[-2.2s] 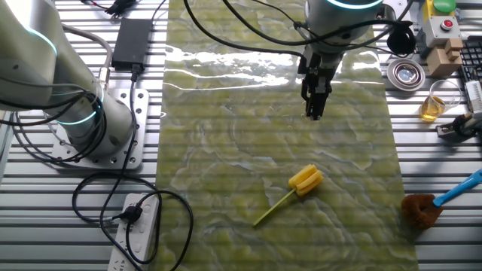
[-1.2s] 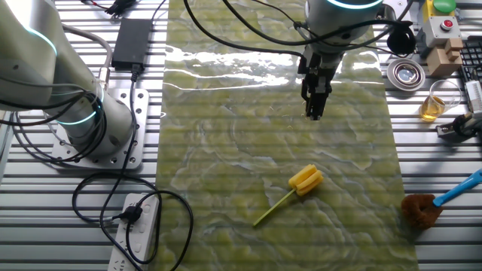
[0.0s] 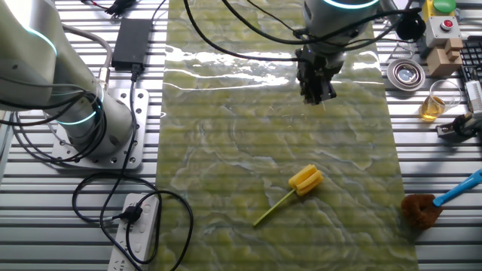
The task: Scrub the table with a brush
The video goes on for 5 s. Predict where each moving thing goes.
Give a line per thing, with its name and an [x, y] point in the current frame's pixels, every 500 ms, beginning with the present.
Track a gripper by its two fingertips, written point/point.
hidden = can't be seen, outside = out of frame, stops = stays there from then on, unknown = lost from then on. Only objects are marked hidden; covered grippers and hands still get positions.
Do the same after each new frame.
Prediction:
gripper: [304, 92]/[309, 102] [310, 107]/[310, 107] [312, 146]/[312, 146] [307, 164]/[307, 164] [307, 164]/[307, 164] [307, 164]/[307, 164] [310, 176]/[310, 176] [310, 211]/[310, 211] [295, 221]/[302, 227] [284, 209]/[291, 215] [277, 205]/[283, 210]

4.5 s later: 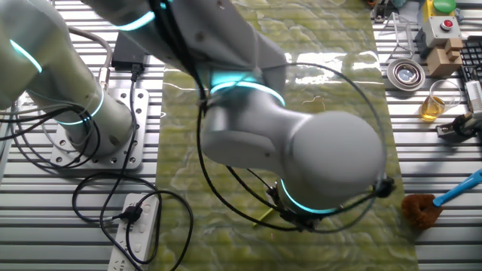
gripper: [284, 209]/[291, 215] [277, 205]/[283, 210] [274, 199]/[284, 208] [274, 201]/[281, 206] [274, 202]/[281, 207] [275, 202]/[281, 207] [275, 202]/[282, 207] [275, 202]/[282, 207] [275, 205]/[281, 210] [276, 204]/[282, 210] [277, 200]/[283, 206]

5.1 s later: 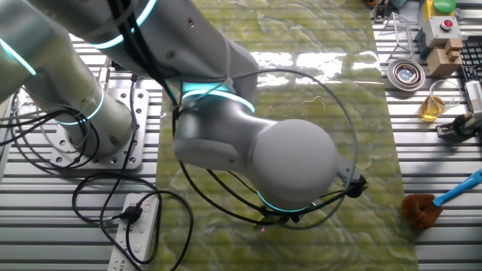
yellow sponge brush with green handle: [294, 191] [294, 191] [294, 191] [295, 191] [296, 190] [300, 184] [306, 170] [309, 156] [311, 147] [311, 147] [310, 143]
gripper: [276, 200]/[283, 206] [277, 200]/[284, 205] [278, 199]/[284, 205] [277, 199]/[283, 205] [281, 201]/[282, 202] [286, 196]/[287, 197] [292, 183]/[293, 184] [295, 156]/[296, 157] [297, 156]/[298, 157] [297, 155]/[298, 156] [297, 151]/[298, 152]

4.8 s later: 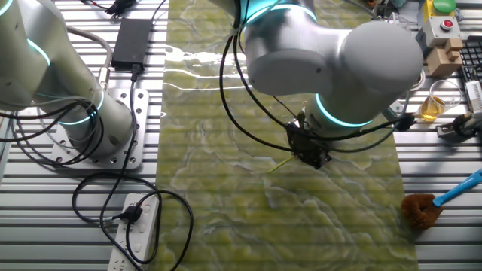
yellow sponge brush with green handle: [310, 147] [309, 138] [307, 128] [305, 114] [303, 101] [305, 102] [310, 117] [310, 130] [310, 133] [310, 130] [308, 118]
gripper: [296, 155]/[297, 156] [295, 145]/[296, 146] [293, 131]/[293, 132] [288, 116]/[289, 117] [287, 103]/[288, 105] [289, 108]/[290, 109] [295, 125]/[296, 126] [299, 141]/[300, 142] [300, 143]/[301, 144] [300, 142]/[300, 143] [294, 123]/[294, 124]

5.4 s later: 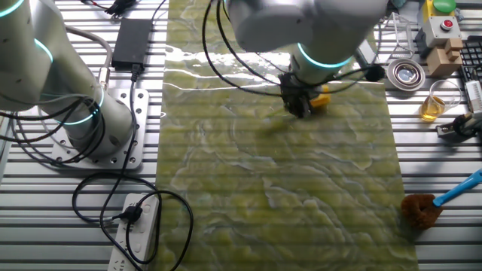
yellow sponge brush with green handle: [302, 104] [302, 102] [303, 105] [306, 120] [307, 129] [307, 119] [307, 111] [308, 103] [308, 96] [306, 89] [302, 83]
gripper: [287, 106]/[288, 107] [287, 106]/[287, 107] [288, 112]/[289, 113] [296, 130]/[296, 131] [297, 137]/[298, 138] [293, 121]/[293, 122] [294, 105]/[294, 106] [295, 100]/[295, 101] [295, 101]/[295, 102] [294, 101]/[295, 102] [289, 90]/[290, 91]

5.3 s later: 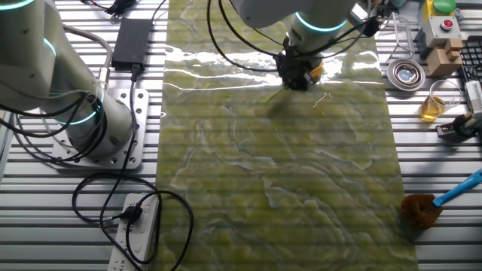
yellow sponge brush with green handle: [300, 79] [302, 83] [308, 96] [306, 97] [304, 99] [298, 84] [297, 82] [298, 85] [298, 98] [292, 108] [287, 111]
gripper: [286, 86]/[287, 87] [289, 92]/[289, 93] [293, 106]/[294, 107] [291, 112]/[292, 113] [288, 104]/[288, 105] [284, 87]/[285, 88] [281, 77]/[281, 78] [285, 88]/[285, 90] [286, 105]/[287, 106] [276, 118]/[276, 119] [269, 112]/[269, 113]

